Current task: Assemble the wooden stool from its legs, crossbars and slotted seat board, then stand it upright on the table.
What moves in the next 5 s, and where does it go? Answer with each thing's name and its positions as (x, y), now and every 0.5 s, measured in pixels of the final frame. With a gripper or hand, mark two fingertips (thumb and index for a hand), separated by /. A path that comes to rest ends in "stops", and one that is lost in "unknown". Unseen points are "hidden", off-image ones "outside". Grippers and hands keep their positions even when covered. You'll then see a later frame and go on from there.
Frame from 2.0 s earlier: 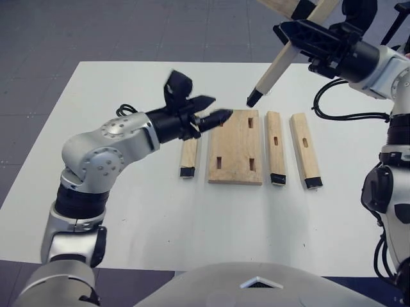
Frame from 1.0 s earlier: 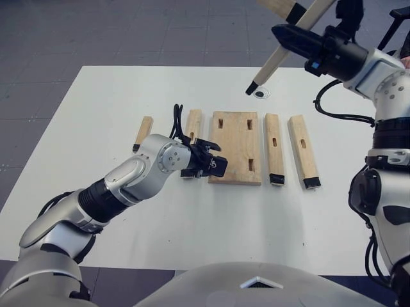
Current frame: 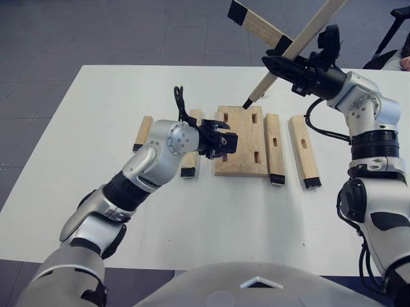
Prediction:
slotted wooden seat board: (241, 141) (237, 147) (228, 161) (226, 166) (227, 167) (228, 171) stops
wooden stool leg: (297, 50) (300, 48) (294, 65) (281, 94) (276, 105) (277, 113) (278, 114) (277, 113) stops
wooden crossbar with black taped ends: (260, 27) (263, 28) (253, 57) (240, 95) (238, 108) (242, 114) stops
left gripper: (227, 146)/(231, 127) (223, 164)/(228, 145) (211, 181)/(222, 163) (207, 186)/(219, 168) (205, 185)/(218, 167) (209, 181)/(221, 162) (215, 180)/(225, 161) (216, 179)/(226, 161) (224, 179)/(230, 159) (240, 182)/(237, 159) (230, 189)/(227, 167)
right gripper: (262, 59)/(266, 52) (264, 59)/(269, 52) (257, 85)/(262, 75) (248, 118)/(252, 105) (246, 129)/(253, 116) (248, 134)/(257, 122) (249, 135)/(258, 123) (252, 150)/(258, 132) (287, 107)/(297, 88) (327, 0)/(347, 0) (291, 6)/(314, 6)

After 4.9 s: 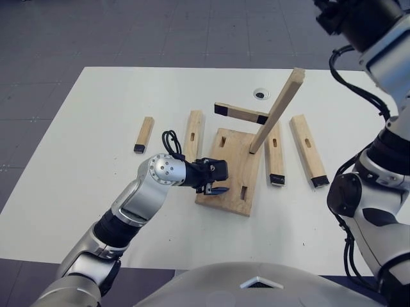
slotted wooden seat board: (231, 171) (231, 171) (231, 172) (232, 173) (232, 173) (233, 173) (236, 172) (243, 172) (250, 171) stops
wooden stool leg: (278, 111) (278, 111) (277, 111) (277, 111) (276, 111) (276, 111) (276, 109) (276, 105) (277, 101) stops
wooden stool leg: (309, 151) (309, 151) (309, 151) (310, 151) (311, 151) (311, 150) (334, 112) (389, 16) hidden (264, 13) (241, 22)
left gripper: (230, 189)/(227, 166) (232, 190)/(229, 168) (242, 175)/(234, 154) (245, 165)/(232, 147) (229, 177)/(216, 162) (213, 189)/(199, 177) (207, 195)/(194, 184) (216, 193)/(204, 181) (211, 152)/(195, 136) (203, 43)/(182, 39) (214, 0)/(203, 0)
right gripper: (298, 0)/(320, 0) (264, 29)/(290, 31) outside outside outside outside (329, 130)/(346, 127) (374, 26)/(388, 23) (330, 0)/(343, 0) (281, 13)/(295, 9) (242, 38)/(256, 26)

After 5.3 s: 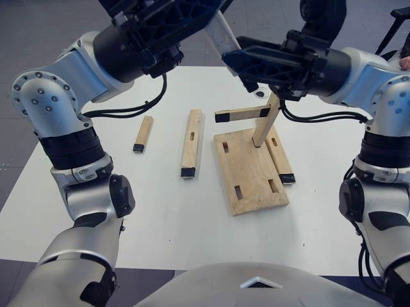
slotted wooden seat board: (250, 171) (250, 171) (250, 171) (250, 171) (250, 171) (250, 171) (250, 171) (257, 175) stops
wooden stool leg: (277, 101) (277, 101) (277, 101) (277, 101) (277, 101) (277, 101) (277, 101) (273, 103) (269, 101) stops
wooden crossbar with black taped ends: (243, 114) (243, 114) (243, 114) (243, 114) (243, 114) (243, 114) (242, 114) (242, 121) stops
wooden stool leg: (218, 31) (218, 31) (215, 34) (190, 52) (165, 84) (180, 97) (180, 97) (182, 104) (189, 121) (194, 128) (195, 129)
left gripper: (227, 0)/(231, 0) (233, 0)/(223, 0) (235, 10)/(218, 8) (224, 56)/(211, 49) (214, 117)/(207, 106) (223, 124)/(214, 111) (223, 125)/(214, 112) (222, 133)/(214, 119) (225, 146)/(218, 132) (228, 147)/(219, 136) (229, 147)/(219, 135)
right gripper: (222, 57)/(236, 38) (225, 62)/(239, 43) (232, 65)/(235, 44) (249, 116)/(244, 92) (267, 202)/(260, 174) (259, 221)/(251, 193) (245, 228)/(236, 199) (270, 233)/(257, 204) (279, 213)/(267, 185) (272, 189)/(262, 161) (269, 188)/(260, 158)

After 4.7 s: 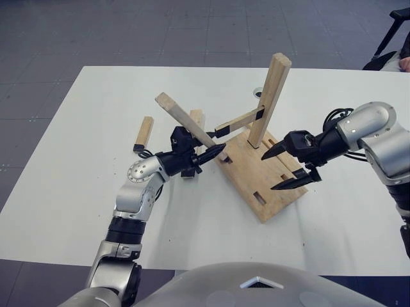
slotted wooden seat board: (259, 174) (259, 175) (255, 178) (255, 177) (251, 183) stops
wooden stool leg: (269, 101) (268, 101) (265, 106) (264, 105) (265, 109) stops
wooden crossbar with black taped ends: (240, 122) (240, 123) (234, 127) stops
left gripper: (226, 144)/(217, 134) (231, 148)/(220, 136) (227, 153)/(218, 139) (226, 152)/(217, 138) stops
right gripper: (270, 189)/(261, 160) (268, 187)/(259, 157) (265, 182)/(257, 152) (259, 181)/(253, 150) (231, 143)/(234, 120) (220, 111)/(222, 148) (215, 115)/(219, 146) (211, 118)/(217, 145) (209, 121)/(213, 141) (207, 124)/(210, 136) (206, 123)/(209, 134)
human hand: (400, 63)/(405, 70) (400, 63)/(405, 70) (398, 65)/(404, 72) (398, 65)/(404, 72) (398, 65)/(403, 72) (395, 66)/(398, 73) (382, 69)/(379, 72) (369, 72)/(360, 71) stops

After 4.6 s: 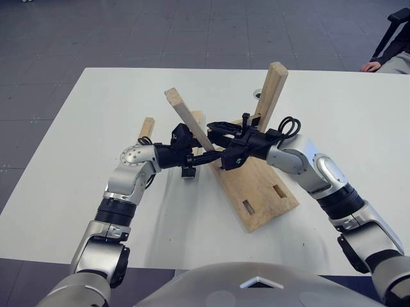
slotted wooden seat board: (251, 182) (251, 182) (251, 181) (251, 181) (252, 184) (251, 185) (245, 190) (245, 189) (245, 190) stops
wooden stool leg: (265, 109) (265, 108) (264, 107) (264, 107) (266, 109) (265, 110) (261, 115) (265, 115) (265, 116) stops
left gripper: (224, 153)/(219, 138) (224, 153)/(219, 138) (224, 152)/(219, 137) (224, 152)/(218, 137) (225, 152)/(220, 138) (224, 153)/(220, 140) (221, 157)/(217, 144) (223, 157)/(220, 142) (222, 157)/(218, 143) (221, 161)/(218, 148) (220, 161)/(217, 147)
right gripper: (206, 125)/(209, 135) (206, 123)/(208, 133) (206, 121)/(208, 132) (206, 120)/(208, 130) (208, 119)/(210, 135) (218, 97)/(217, 137) (256, 28)/(229, 91) (238, 75)/(210, 84) (220, 66)/(208, 75) (236, 156)/(235, 159) (286, 143)/(284, 146)

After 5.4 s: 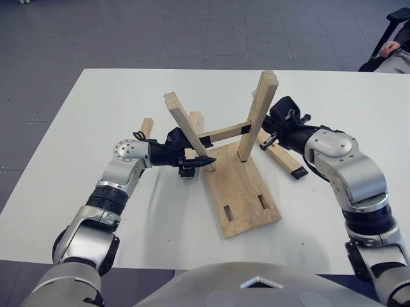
slotted wooden seat board: (240, 189) (241, 190) (240, 189) (239, 188) (239, 188) (239, 188) (239, 189) (242, 179) (247, 163) (250, 159) (250, 159)
wooden stool leg: (258, 116) (264, 117) (270, 119) (272, 120) (272, 121) (272, 121) (273, 122) (277, 112) (281, 98) (283, 94) (283, 94)
wooden crossbar with black taped ends: (225, 134) (230, 133) (234, 132) (236, 131) (236, 131) (236, 131) (237, 132) (241, 123) (247, 108) (251, 104) (251, 104)
wooden stool leg: (190, 132) (194, 130) (198, 126) (201, 122) (201, 122) (201, 123) (202, 123) (207, 114) (216, 100) (220, 95) (220, 95)
wooden stool leg: (275, 149) (275, 149) (275, 149) (275, 149) (275, 149) (275, 149) (275, 149) (277, 145) (282, 140) stops
left gripper: (217, 159)/(213, 145) (218, 165)/(216, 144) (208, 164)/(208, 134) (192, 156)/(194, 119) outside outside outside outside outside (137, 134)/(109, 134) (145, 141)/(122, 141)
right gripper: (262, 117)/(259, 121) (257, 137)/(255, 141) (258, 157)/(256, 161) (260, 171)/(258, 176) (249, 175)/(247, 185) (238, 179)/(236, 193) (233, 182)/(231, 197) (235, 165)/(232, 178) (245, 124)/(237, 137) (254, 91)/(241, 107) (253, 80)/(239, 96)
human hand: (386, 54)/(380, 54) (393, 63)/(394, 65) (397, 68)/(403, 71) (397, 68)/(403, 71) (396, 69)/(402, 73) stops

